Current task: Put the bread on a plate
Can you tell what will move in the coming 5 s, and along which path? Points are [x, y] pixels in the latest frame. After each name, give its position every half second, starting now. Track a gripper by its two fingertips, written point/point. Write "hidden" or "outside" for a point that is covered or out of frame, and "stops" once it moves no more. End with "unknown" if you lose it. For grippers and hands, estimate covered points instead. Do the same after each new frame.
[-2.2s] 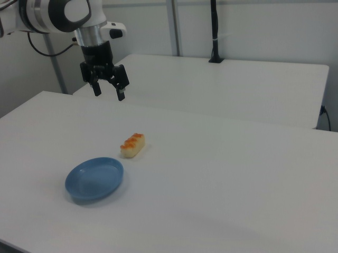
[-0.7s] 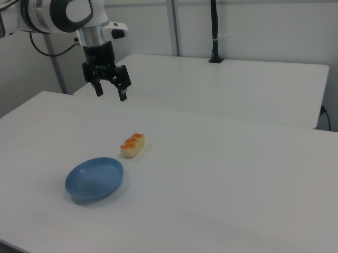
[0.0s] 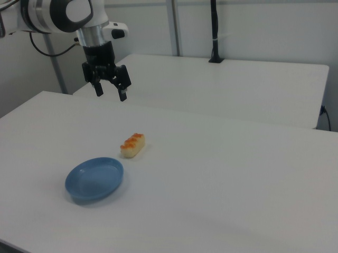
gripper: [124, 100]/[103, 96] [124, 100]/[103, 96] [125, 100]/[103, 96] [127, 102]/[106, 98] [133, 105]/[112, 101] [137, 110]/[117, 107] [139, 126]/[120, 123] [138, 122]/[119, 119] [138, 106]/[118, 102] [139, 111]/[119, 106] [138, 111]/[118, 107]

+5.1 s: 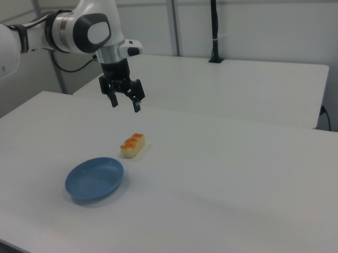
gripper: [138, 111]/[118, 107] [140, 108]/[120, 104] [145, 110]/[125, 105] [146, 110]/[126, 106] [148, 109]/[128, 106] [148, 109]/[128, 106] [148, 109]/[128, 105] [148, 109]/[128, 105] [148, 109]/[128, 105] [147, 108]/[127, 104] [136, 119]/[116, 118]

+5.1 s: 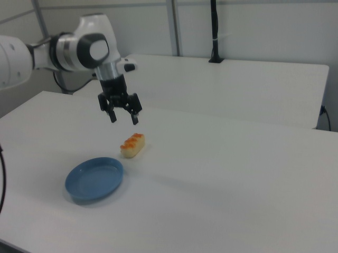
bread roll with orange top: [133, 145] [133, 145] [129, 145] [123, 143] [117, 142] [103, 154] [87, 172] [91, 173] [95, 174] stops
gripper: [136, 124]/[117, 122] [143, 137]/[124, 133] [142, 146]/[126, 142] [139, 141]/[129, 139] [132, 136]/[121, 134] [108, 155]/[96, 152] [97, 172]/[85, 169] [103, 178]/[92, 175] [108, 173]/[90, 168] [112, 150]/[93, 145] [118, 120]/[97, 118]

